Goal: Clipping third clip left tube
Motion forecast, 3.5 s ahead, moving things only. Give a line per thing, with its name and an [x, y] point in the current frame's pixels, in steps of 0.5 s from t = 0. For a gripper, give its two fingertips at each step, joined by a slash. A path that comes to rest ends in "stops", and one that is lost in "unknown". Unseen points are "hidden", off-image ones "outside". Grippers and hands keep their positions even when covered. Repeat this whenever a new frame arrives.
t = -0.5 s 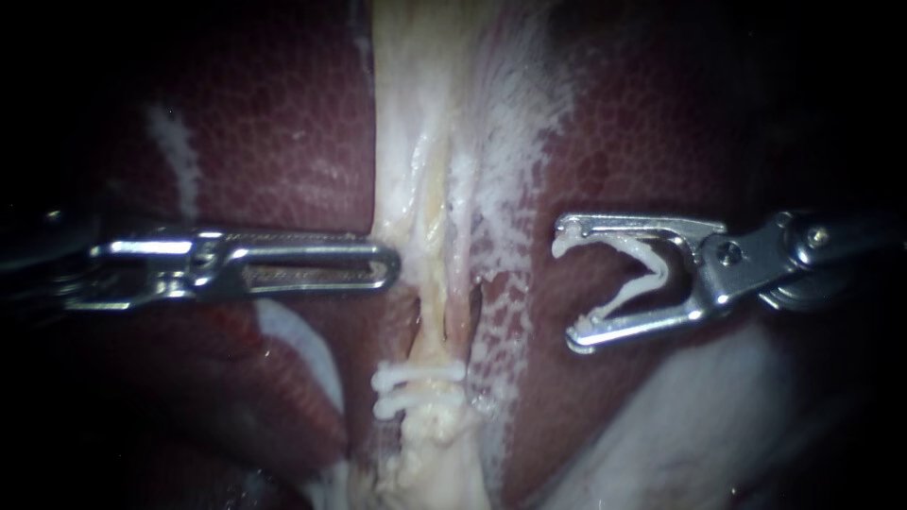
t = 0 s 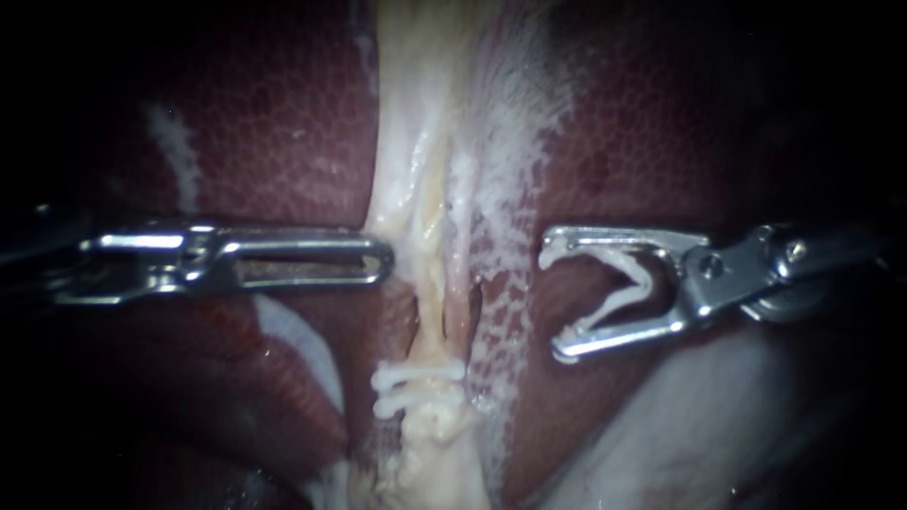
white surgical clip: [599, 288] [532, 315] [464, 343] [412, 360] [398, 348] [364, 336] [354, 330] [344, 325]
yellowish tissue tube: [431, 309] [412, 308] [393, 306] [383, 306] [378, 303] [350, 297] [343, 296] [336, 294]
left gripper: [390, 252]/[390, 265] [364, 247]/[367, 261] [339, 243]/[344, 258] [329, 241]/[335, 256] stops
right gripper: [544, 234]/[556, 356] [483, 264]/[488, 380] [421, 295]/[420, 405] [363, 310]/[371, 419] [346, 300]/[350, 411] [315, 286]/[322, 401] [306, 284]/[312, 394] [297, 283]/[303, 388]

